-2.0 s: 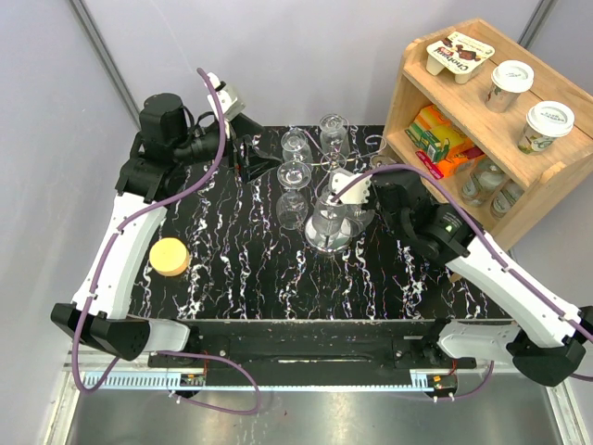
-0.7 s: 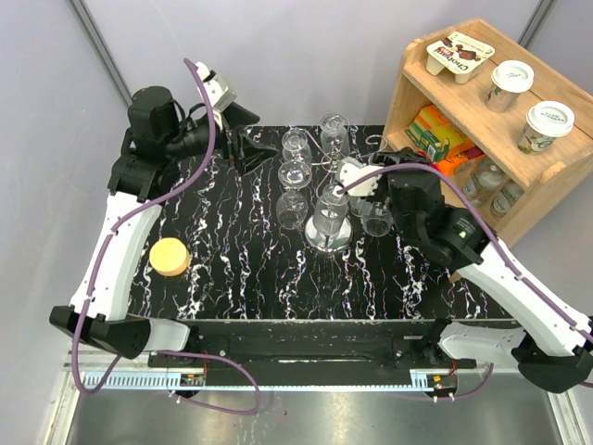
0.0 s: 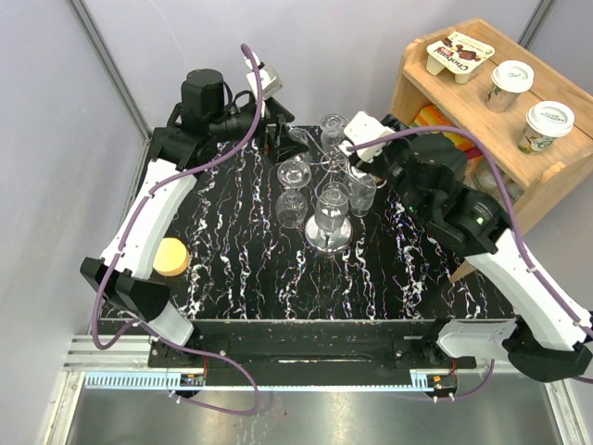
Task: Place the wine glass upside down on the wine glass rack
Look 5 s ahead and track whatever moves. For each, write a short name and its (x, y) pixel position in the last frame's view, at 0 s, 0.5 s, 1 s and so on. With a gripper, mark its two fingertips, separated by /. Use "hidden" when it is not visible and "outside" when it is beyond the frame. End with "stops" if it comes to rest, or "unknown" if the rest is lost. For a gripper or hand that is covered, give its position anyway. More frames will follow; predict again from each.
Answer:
clear wine glass: (359, 185) (378, 238) (393, 281) (401, 297) (408, 312) (410, 317) (410, 317) (410, 317) (410, 316) (410, 310) (409, 307)
robot's left gripper: (295, 119)/(310, 146) (291, 130)/(305, 158) (279, 133)/(295, 166) (269, 128)/(287, 163) (269, 132)/(286, 166) (266, 131)/(285, 165) (258, 131)/(279, 164) (254, 131)/(276, 163) (254, 132)/(276, 163) (255, 133)/(276, 164) (255, 137)/(276, 168)
robot's right gripper: (371, 141)/(389, 122) (381, 146)/(398, 131) (391, 207)/(402, 188) (391, 307)/(391, 291) (390, 316)/(390, 302) (394, 313)/(393, 299) (397, 318)/(395, 306) (394, 325)/(390, 314) (393, 326)/(389, 315) (392, 319)/(390, 316) (392, 319)/(390, 316)

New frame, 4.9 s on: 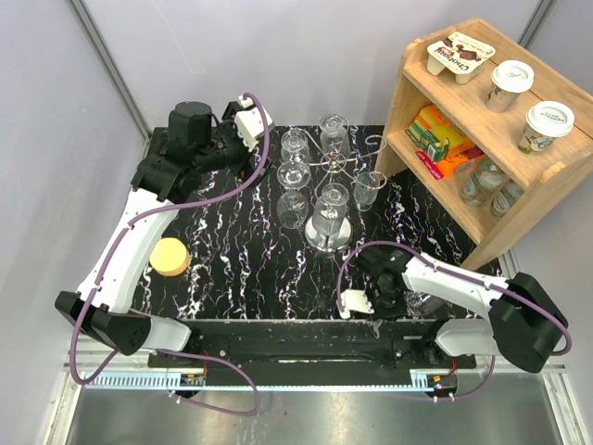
clear wine glass: (410, 309) (402, 294) (394, 279) (386, 264) (397, 234) (403, 207) (402, 187) (394, 174) (381, 167) (370, 166) (366, 174)
robot's right gripper: (392, 319)/(390, 316) (373, 298)/(373, 295) (365, 282)/(365, 280) (373, 257)/(373, 255) (388, 222)/(389, 220) (400, 196)/(401, 194) (400, 176)/(402, 175) (393, 160)/(395, 158) (378, 155)/(380, 154) (366, 152)/(368, 151) (361, 161)/(363, 160)

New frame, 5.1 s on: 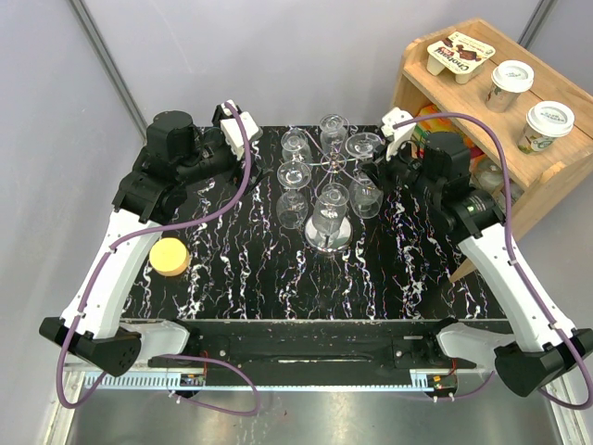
clear wine glass: (365, 177) (371, 184) (376, 186) (381, 188) (381, 196) (380, 203) (371, 196) (372, 194) (377, 198) (372, 195) (372, 194)
robot's left gripper: (251, 136)/(272, 170) (251, 136)/(272, 170) (251, 136)/(272, 170) (251, 136)/(272, 170) (251, 136)/(273, 170) (252, 136)/(273, 170) (253, 136)/(274, 171) (254, 124)/(276, 159) (278, 105)/(299, 137) (304, 108)/(328, 133) (321, 127)/(351, 144)
robot's right gripper: (362, 164)/(363, 163) (368, 171)/(369, 170) (377, 174)/(378, 173) (382, 174)/(384, 173) (383, 176)/(389, 172) (384, 181)/(390, 177) (392, 195)/(400, 189) (408, 179)/(431, 164) (403, 177)/(425, 163) (380, 159)/(400, 143) (398, 144)/(422, 131)

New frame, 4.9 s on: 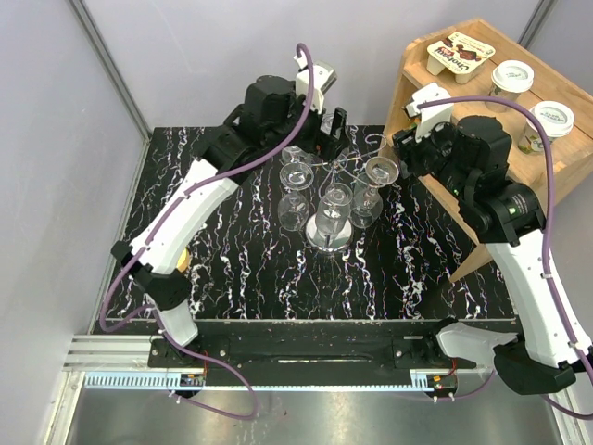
robot's left gripper: (320, 123)/(350, 142) (327, 143)/(355, 157) (329, 148)/(346, 156) (334, 149)/(345, 156) (325, 149)/(340, 162) (319, 147)/(332, 164) (315, 135)/(337, 163) (291, 110)/(318, 140) (228, 100)/(262, 121) (225, 102)/(259, 122) (246, 112)/(275, 134)
robot's right gripper: (396, 146)/(418, 132) (405, 149)/(429, 137) (405, 155)/(429, 142) (404, 157)/(428, 144) (402, 162)/(425, 149) (402, 164)/(425, 152) (394, 163)/(416, 148) (369, 155)/(389, 136) (334, 151)/(348, 138) (336, 146)/(350, 135) (343, 147)/(357, 135)

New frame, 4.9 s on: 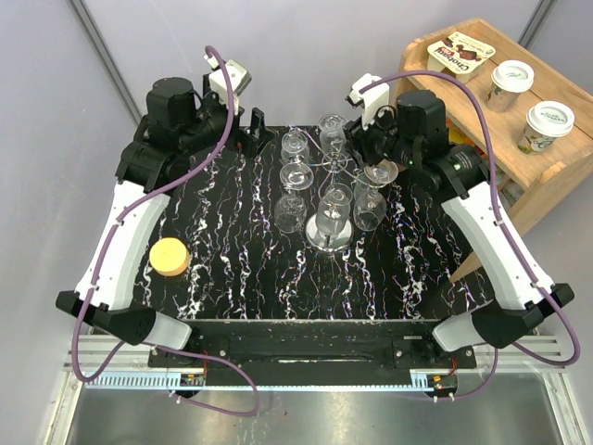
clear wine glass: (373, 196) (373, 196) (372, 197) (367, 198) (362, 201) stops
second clear wine glass: (293, 197) (292, 197) (293, 197) (294, 190) (287, 184) stops
ribbed clear flute glass: (334, 209) (334, 209) (333, 208) (327, 205) (317, 202) (313, 204) stops
robot's left gripper: (245, 111)/(274, 133) (247, 113)/(275, 135) (243, 115)/(272, 138) (243, 117)/(272, 140) (241, 118)/(271, 139) (241, 118)/(271, 140) (241, 119)/(271, 140) (287, 123)/(316, 147) (318, 137)/(345, 152) (323, 142)/(342, 153) (326, 147)/(337, 153)
robot's right gripper: (344, 146)/(358, 134) (333, 157)/(344, 147) (332, 153)/(332, 153) (330, 151)/(330, 151) (329, 149)/(329, 149) (317, 152)/(325, 150) (306, 154)/(328, 147) (351, 118)/(384, 108) (421, 100)/(462, 99) (424, 109)/(464, 108) (422, 111)/(462, 109)

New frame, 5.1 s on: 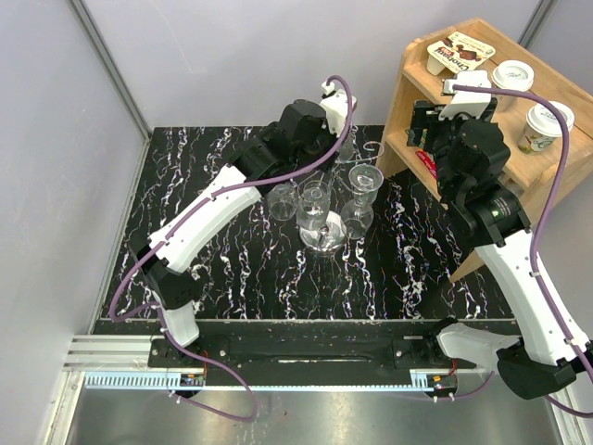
clear wine glass: (360, 203) (354, 207) (338, 216) (325, 223) (324, 224) (325, 222) (322, 222) (312, 227) (309, 229) stops
chrome wire glass rack: (327, 190) (326, 191) (322, 193) (319, 195) (319, 196) (319, 195) (318, 195) (313, 197) stops
second clear wine glass: (283, 187) (279, 184) (278, 175) (276, 171) (277, 170) (279, 169) (280, 168) hidden hidden hidden hidden
ribbed clear flute glass: (314, 206) (305, 206) (289, 205) (279, 203) (280, 201) (282, 199) (278, 197) (270, 196) stops
tall clear flute glass: (340, 140) (344, 144) (348, 154) (350, 161) (352, 162) (354, 159) (353, 161) (352, 169) (353, 172) stops
robot's left gripper: (326, 147)/(337, 153) (326, 148)/(335, 157) (319, 153)/(326, 164) (320, 157)/(324, 169) (320, 158)/(325, 169) (322, 155)/(328, 163) (317, 155)/(323, 161) (315, 158)/(320, 164) (314, 163)/(318, 167) stops
robot's right gripper: (421, 112)/(461, 110) (417, 117)/(457, 114) (413, 120)/(452, 117) (399, 147)/(435, 140) (402, 156)/(436, 149) (402, 158)/(436, 152) (403, 162)/(436, 156) (394, 193)/(423, 187) (383, 195)/(408, 191) (374, 190)/(396, 187) (371, 179)/(391, 178)

